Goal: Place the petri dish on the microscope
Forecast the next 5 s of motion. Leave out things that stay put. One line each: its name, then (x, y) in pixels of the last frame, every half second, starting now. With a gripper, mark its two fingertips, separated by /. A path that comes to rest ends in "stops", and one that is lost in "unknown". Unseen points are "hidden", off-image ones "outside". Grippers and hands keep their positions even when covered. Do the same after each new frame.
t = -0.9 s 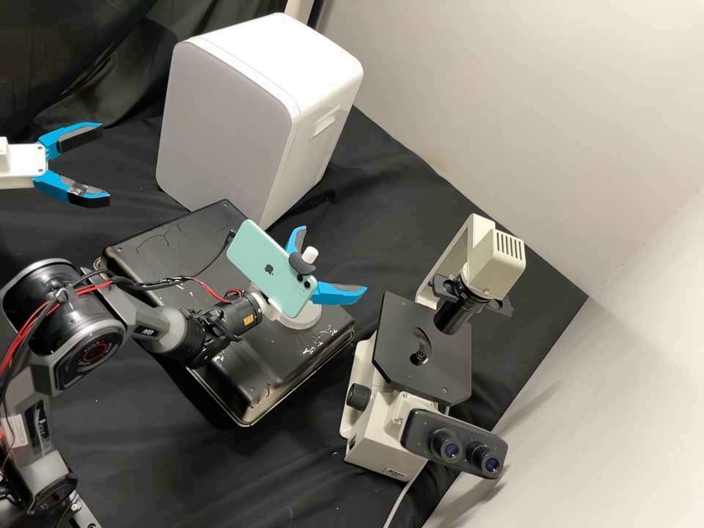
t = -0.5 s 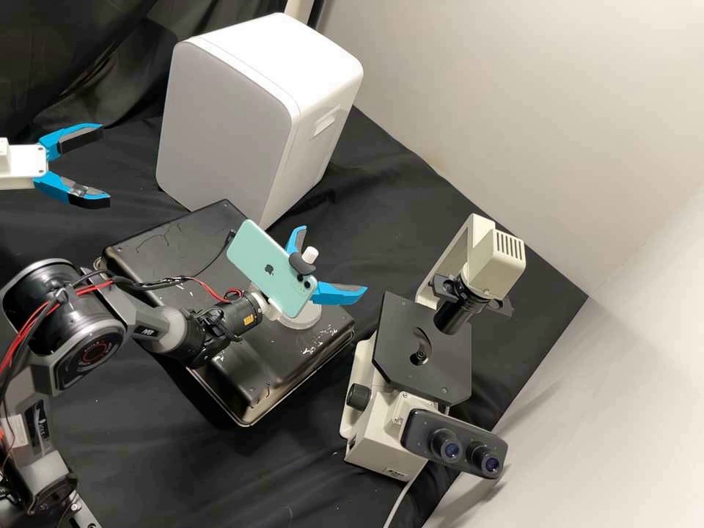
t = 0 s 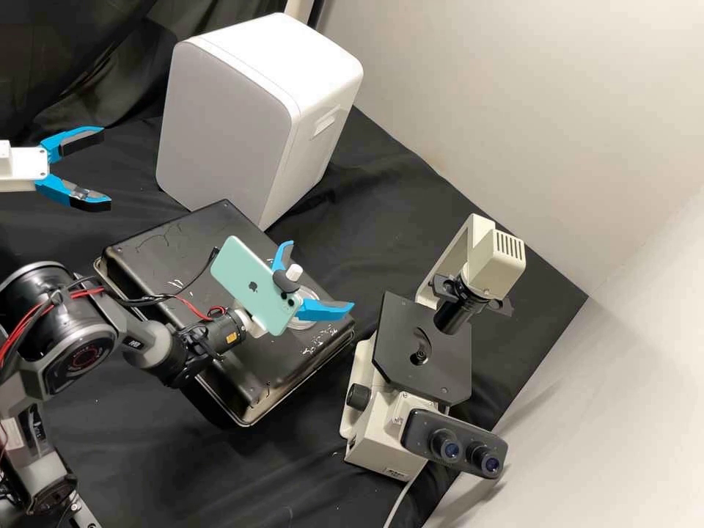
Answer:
clear round petri dish: (297, 307) (297, 307) (297, 307) (297, 307) (297, 307) (299, 307) (304, 308) (307, 308) (326, 308) (343, 308) (360, 311)
right gripper: (293, 242)/(353, 305) (283, 254)/(343, 316) (273, 266)/(333, 327) (278, 269)/(338, 329) (279, 270)/(338, 329) (288, 274)/(337, 325) (295, 275)/(337, 321) (300, 276)/(340, 322) (321, 274)/(359, 326) (339, 273)/(376, 327) (357, 276)/(394, 332)

